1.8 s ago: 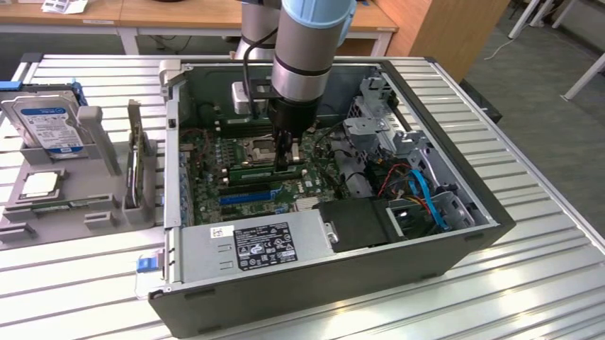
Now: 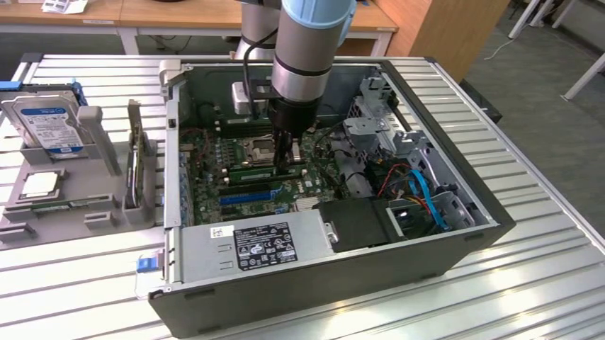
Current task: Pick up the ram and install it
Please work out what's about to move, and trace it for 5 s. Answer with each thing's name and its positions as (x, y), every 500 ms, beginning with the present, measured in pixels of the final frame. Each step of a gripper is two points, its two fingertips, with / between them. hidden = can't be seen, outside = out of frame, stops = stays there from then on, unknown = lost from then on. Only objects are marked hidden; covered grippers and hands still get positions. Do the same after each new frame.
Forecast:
black robot gripper: (282, 174)/(279, 163) (283, 170)/(280, 160) (283, 167)/(281, 156) (284, 163)/(281, 153) (285, 157)/(282, 147) (286, 149)/(283, 139) (287, 142)/(284, 132) (288, 136)/(286, 126) (289, 131)/(286, 121) stops

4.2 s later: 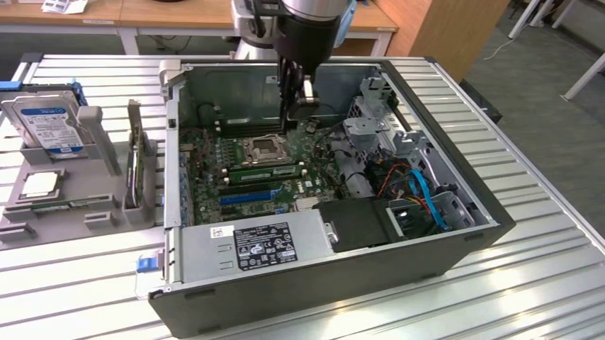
black robot gripper: (289, 129)/(286, 119) (290, 128)/(286, 117) (290, 127)/(286, 117) (290, 127)/(287, 117) (290, 125)/(288, 120) (289, 124)/(288, 121) (289, 124)/(288, 121) (290, 124)/(289, 121) (293, 124)/(292, 121) (298, 123)/(297, 120) (303, 123)/(302, 120)

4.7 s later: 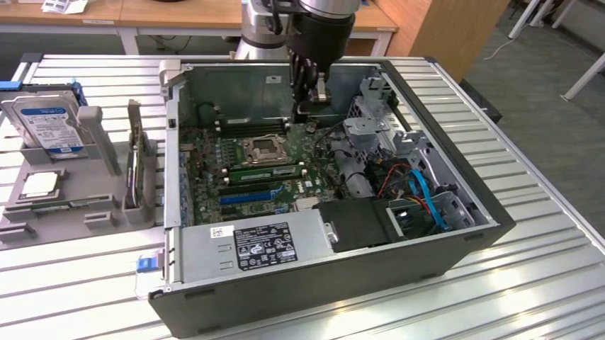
black robot gripper: (301, 123)/(300, 120) (305, 123)/(304, 120) (307, 123)/(306, 120) (307, 124)/(306, 121) (307, 126)/(306, 123) (306, 128)/(305, 125) (306, 130)/(305, 127) (306, 132)/(305, 130) stops

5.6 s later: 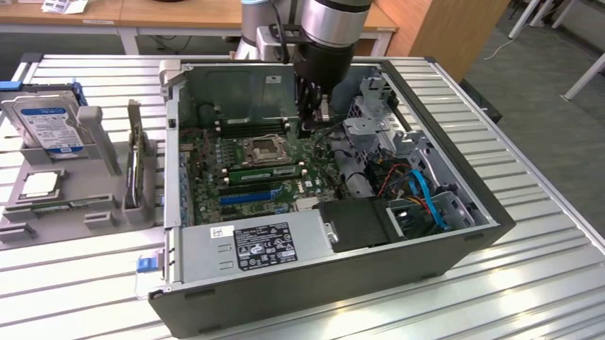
black robot gripper: (303, 138)/(302, 135) (303, 139)/(302, 136) (303, 141)/(302, 138) (303, 142)/(302, 140) (302, 144)/(302, 141) (302, 145)/(301, 142) (302, 147)/(301, 144) (301, 149)/(300, 146) (301, 151)/(300, 148) stops

